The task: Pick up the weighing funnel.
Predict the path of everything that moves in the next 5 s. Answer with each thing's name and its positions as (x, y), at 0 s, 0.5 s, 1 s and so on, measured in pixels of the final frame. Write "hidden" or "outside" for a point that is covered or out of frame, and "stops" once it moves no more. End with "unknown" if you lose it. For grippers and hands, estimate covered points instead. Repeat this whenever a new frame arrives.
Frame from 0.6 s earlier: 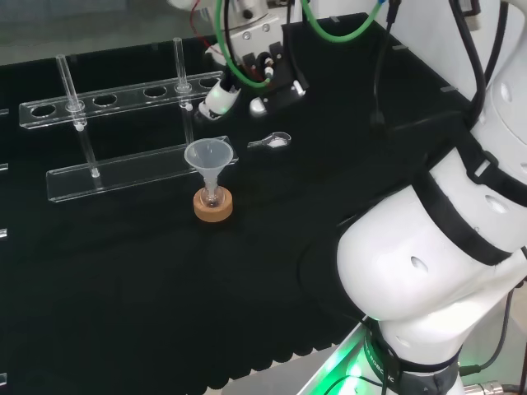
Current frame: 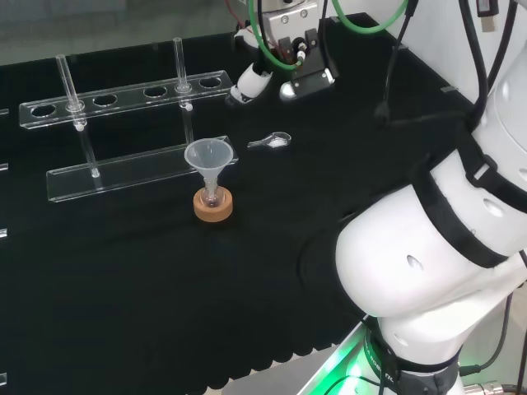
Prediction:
robot's hand: (235, 67) (257, 75) (268, 91) (279, 114) (280, 120) (279, 123) (278, 127) (278, 127) (281, 133) (281, 131) (279, 136)

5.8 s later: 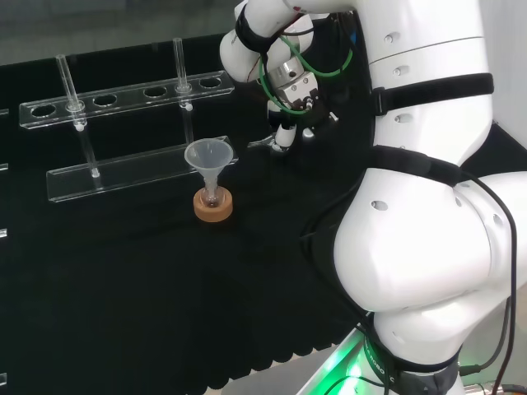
small glass weighing funnel: (273, 141) (273, 141) (273, 141) (274, 140) (275, 140) (276, 134) (280, 128) (285, 119) (289, 112) (291, 103) (291, 93)
robot's hand: (279, 139) (281, 139) (283, 140) (282, 140) (286, 141) (289, 130) (293, 126) (298, 118) (303, 113) (306, 103) (306, 92)

